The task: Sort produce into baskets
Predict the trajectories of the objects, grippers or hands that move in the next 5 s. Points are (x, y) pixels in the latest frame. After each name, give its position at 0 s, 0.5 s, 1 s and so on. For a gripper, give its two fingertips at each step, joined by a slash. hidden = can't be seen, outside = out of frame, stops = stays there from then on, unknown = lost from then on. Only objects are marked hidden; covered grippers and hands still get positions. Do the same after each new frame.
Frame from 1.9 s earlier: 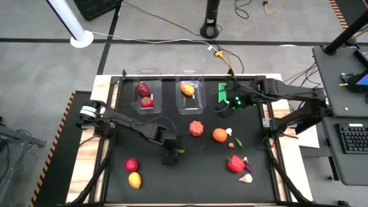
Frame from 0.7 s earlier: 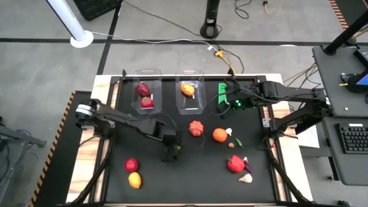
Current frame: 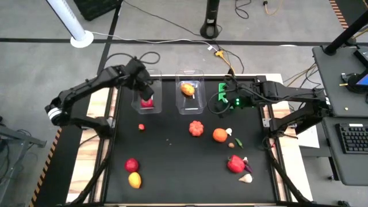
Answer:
left gripper: (152, 90)/(148, 84) (155, 92)/(151, 86) (156, 92)/(152, 86) (156, 94)/(149, 85) (150, 101)/(147, 90) (141, 123)/(144, 110) (137, 135)/(143, 124) (134, 147)/(142, 138) (132, 152)/(141, 143) (132, 155)/(142, 145) (133, 157)/(143, 147)
right gripper: (220, 114)/(220, 102) (220, 113)/(220, 101) (220, 113)/(220, 101) (220, 113)/(220, 101) (220, 113)/(220, 101) (218, 117)/(217, 104) (217, 122)/(214, 110) (216, 128)/(212, 115) (209, 129)/(204, 116) (203, 130)/(197, 117) (200, 134)/(194, 120)

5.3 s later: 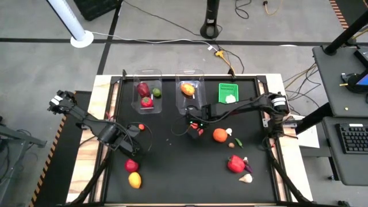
small orange pumpkin: (196, 128) (195, 129) (195, 129) (194, 114) (193, 99) (192, 94) (192, 96) (191, 96) (190, 96) (186, 99) (189, 101)
left gripper: (133, 158)/(143, 148) (133, 158)/(143, 148) (133, 158)/(143, 148) (138, 157)/(147, 146) (143, 156)/(150, 144) (144, 156)/(151, 144) (143, 157)/(150, 145) stops
right gripper: (198, 136)/(191, 122) (196, 136)/(191, 123) (196, 136)/(191, 124) (193, 121)/(192, 109) (190, 105)/(193, 93) (189, 100)/(194, 88) (189, 102)/(193, 90) (188, 102)/(193, 91) (187, 102)/(192, 90) (187, 104)/(193, 88) (188, 98)/(194, 82)

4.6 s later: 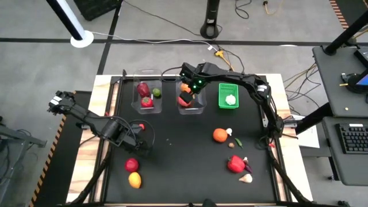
round red pomegranate: (131, 165) (131, 165) (131, 165) (131, 165) (132, 165) hidden hidden hidden (151, 86) (152, 84) hidden
left gripper: (142, 157)/(149, 145) (140, 156)/(148, 145) (139, 165)/(147, 154) (133, 169)/(143, 159) (130, 171)/(139, 162) (135, 171)/(144, 161) (147, 149)/(153, 138) (157, 113)/(158, 101) (156, 93)/(150, 83) (158, 86)/(147, 78) (158, 92)/(149, 82)
right gripper: (187, 104)/(194, 88) (189, 96)/(194, 81) (191, 98)/(197, 83) (191, 103)/(196, 88) (190, 106)/(195, 91) (190, 106)/(195, 91) (192, 107)/(197, 92) (197, 107)/(201, 92) (200, 102)/(204, 87) (200, 102)/(205, 87) (211, 112)/(213, 97)

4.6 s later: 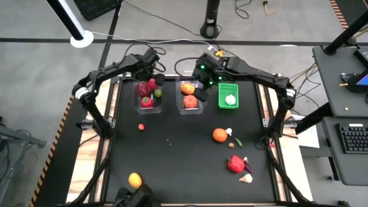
left gripper: (159, 86)/(147, 78) (158, 94)/(150, 83) (157, 102)/(153, 88) (157, 107)/(155, 92) (157, 106)/(155, 91) (157, 106)/(155, 91) (157, 106)/(155, 91) (157, 106)/(155, 91) (156, 111)/(156, 97) (154, 120)/(156, 106) (154, 125)/(156, 112)
right gripper: (200, 102)/(205, 87) (214, 114)/(216, 100) (227, 126)/(226, 113) (240, 137)/(236, 126) (235, 138)/(231, 127) (231, 137)/(228, 128) (230, 135)/(228, 129) (231, 130)/(229, 125) (229, 118)/(229, 113) (226, 103)/(227, 98) (223, 94)/(226, 90)

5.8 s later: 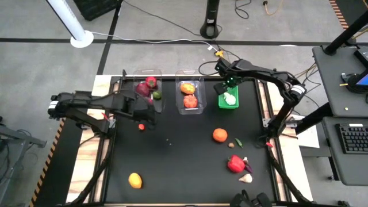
small red strawberry: (141, 126) (141, 126) hidden hidden hidden hidden hidden hidden (156, 101) (155, 101) hidden
left gripper: (147, 128)/(149, 116) (143, 132)/(145, 122) (143, 131)/(145, 123) (142, 131)/(144, 125) (147, 127)/(148, 122) (152, 123)/(154, 117) (157, 112)/(156, 107) (158, 100)/(155, 94) (160, 100)/(156, 91) (162, 105)/(160, 95) (158, 104)/(156, 94)
right gripper: (222, 96)/(228, 87) (222, 96)/(228, 87) (222, 96)/(228, 87) (222, 96)/(228, 87) (222, 96)/(228, 88) (222, 96)/(227, 88) (223, 95)/(228, 86) (226, 92)/(231, 83) (228, 97)/(232, 87) (230, 117)/(230, 108) (236, 137)/(232, 128)

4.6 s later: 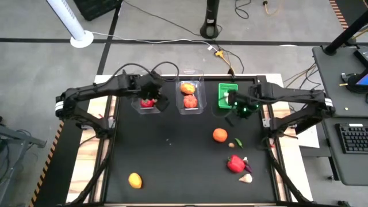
small green chili pepper: (239, 143) (239, 143) (239, 143) (239, 143) (239, 143) hidden hidden hidden hidden hidden (224, 101)
left gripper: (163, 106)/(160, 97) (157, 103)/(155, 93) (156, 104)/(155, 94) (155, 105)/(154, 95) (154, 107)/(153, 98) (152, 119)/(153, 109) (150, 132)/(153, 123) (152, 142)/(156, 133) stops
right gripper: (231, 122)/(229, 112) (237, 141)/(233, 132) (238, 142)/(234, 135) (240, 144)/(235, 138) (240, 143)/(235, 139) (233, 134)/(230, 130) (226, 117)/(225, 113) (221, 99)/(223, 94) (221, 99)/(223, 92) (219, 118)/(219, 108) (220, 138)/(216, 125)

